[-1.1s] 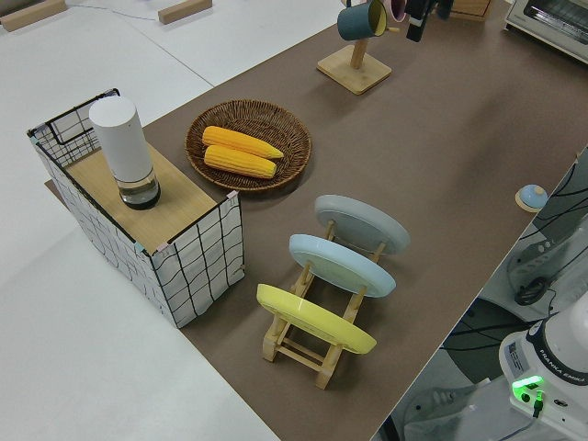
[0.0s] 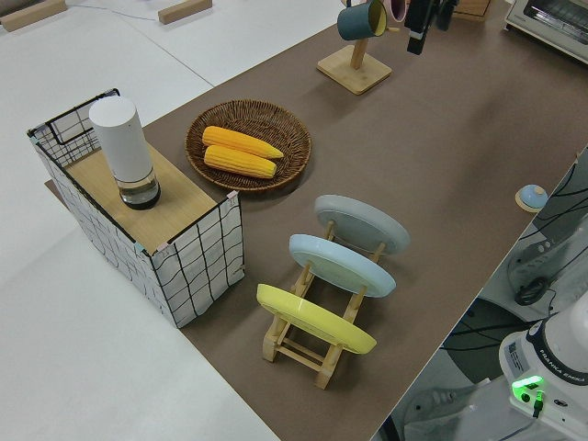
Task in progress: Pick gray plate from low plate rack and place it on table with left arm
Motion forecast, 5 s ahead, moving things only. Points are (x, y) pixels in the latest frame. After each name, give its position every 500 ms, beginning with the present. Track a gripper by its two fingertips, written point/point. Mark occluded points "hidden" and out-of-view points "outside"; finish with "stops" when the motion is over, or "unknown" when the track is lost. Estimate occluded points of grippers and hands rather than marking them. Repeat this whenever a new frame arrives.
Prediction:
gray plate: (362, 225) (362, 225) (362, 225) (362, 225) (362, 225) (362, 225) (363, 224) (364, 222) (366, 218) (379, 204) (411, 169)
black robot gripper: (414, 52)/(442, 29) (403, 87)/(432, 61) (385, 129)/(415, 102) (364, 175)/(395, 146) (343, 220)/(375, 191) (343, 228)/(374, 199) (347, 230)/(372, 206) (355, 223)/(366, 210) (360, 217)/(366, 210) (373, 202)/(379, 195) (404, 166)/(410, 159)

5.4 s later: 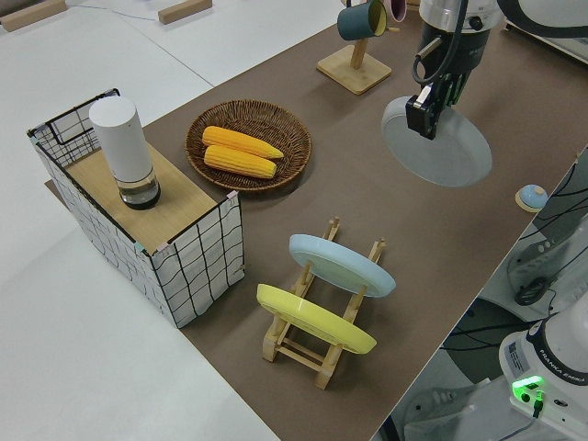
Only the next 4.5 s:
gray plate: (436, 141) (444, 139) (449, 139) (444, 163) (439, 177) (432, 184) stops
black robot gripper: (429, 138)/(435, 130) (429, 143)/(434, 135) (427, 149)/(432, 141) (416, 167)/(421, 158) (406, 177)/(415, 166) (397, 182)/(413, 165) (398, 178)/(419, 155) (401, 171)/(426, 143) (413, 135)/(440, 108) (426, 98)/(455, 73)

